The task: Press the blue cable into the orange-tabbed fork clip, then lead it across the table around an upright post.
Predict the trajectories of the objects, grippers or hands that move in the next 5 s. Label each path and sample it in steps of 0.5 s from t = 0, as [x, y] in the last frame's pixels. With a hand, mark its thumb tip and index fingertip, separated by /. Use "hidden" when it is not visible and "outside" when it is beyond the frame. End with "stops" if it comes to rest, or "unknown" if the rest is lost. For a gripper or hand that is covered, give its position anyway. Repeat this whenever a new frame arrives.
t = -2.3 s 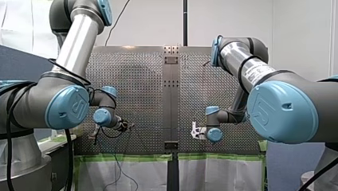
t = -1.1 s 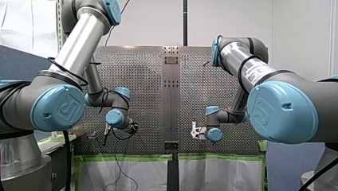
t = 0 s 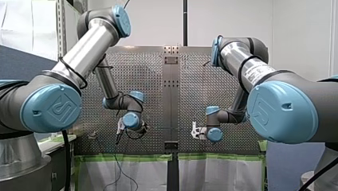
blue cable: [135, 157] [135, 157] [135, 157] [135, 157] [135, 157] [135, 156] [135, 154] [134, 152] [134, 149] [134, 147] [134, 145]
robot's left gripper: [144, 129] [147, 128] [149, 128] [149, 128] [149, 128] [155, 125] [160, 122] [162, 115] [163, 112] [163, 110] [164, 105]
robot's right gripper: [205, 132] [206, 132] [206, 132] [206, 132] [206, 132] [205, 128] [206, 114] [204, 102] [203, 92] [201, 81] [198, 71]

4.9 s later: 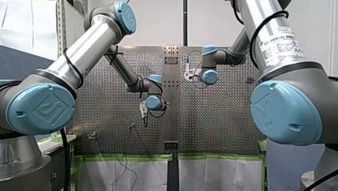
blue cable: [134, 145] [135, 143] [135, 141] [136, 140] [136, 138] [137, 136] [138, 134] [138, 132] [139, 129] [141, 128] [142, 127]
robot's left gripper: [164, 106] [164, 100] [168, 96] [173, 91] [177, 86] [180, 82] [180, 82] [180, 80] [179, 82] [181, 87] [182, 83]
robot's right gripper: [199, 72] [198, 66] [199, 59] [201, 58] [203, 56] [205, 53] [206, 49] [210, 48] [216, 48] [220, 49] [226, 53]

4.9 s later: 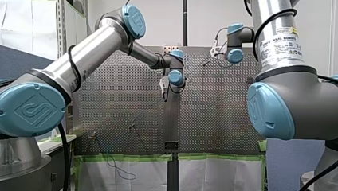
blue cable: [142, 127] [143, 126] [146, 123] [148, 121] [151, 118] [155, 115] [157, 113] [160, 112] [162, 110] [165, 108] [168, 107]
robot's right gripper: [225, 52] [229, 58] [229, 69] [229, 78] [233, 88] [239, 92] [240, 102] [240, 105] [242, 112] [244, 118] [246, 126]

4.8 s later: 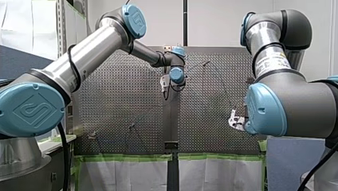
blue cable: [167, 107] [170, 106] [173, 106] [176, 106] [177, 107] stops
robot's left gripper: [182, 82] [182, 82] [182, 82] [182, 82] [183, 82] [183, 82] [182, 85] [178, 89] [181, 90] stops
robot's right gripper: [245, 123] [249, 128] [254, 134] [257, 146] [258, 148] [259, 150] stops

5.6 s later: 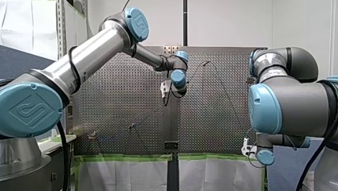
blue cable: [178, 108] [178, 108] [178, 108] [178, 108] [178, 108] [178, 108] [178, 108] [178, 109] [177, 116] [175, 135] [173, 154]
human hand: outside outside outside outside outside outside outside [218, 61]/[215, 64] [211, 74]/[209, 78] [231, 84]/[228, 87] outside

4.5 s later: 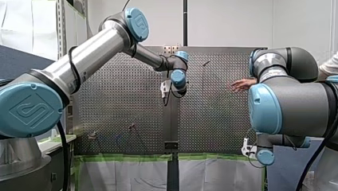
blue cable: [175, 132] [173, 154] [172, 154] [170, 159] [170, 158] [169, 160] [169, 161] stops
robot's right gripper: [260, 151] [260, 151] [260, 151] [260, 151] [260, 151] [260, 151] [259, 152] [256, 164] stops

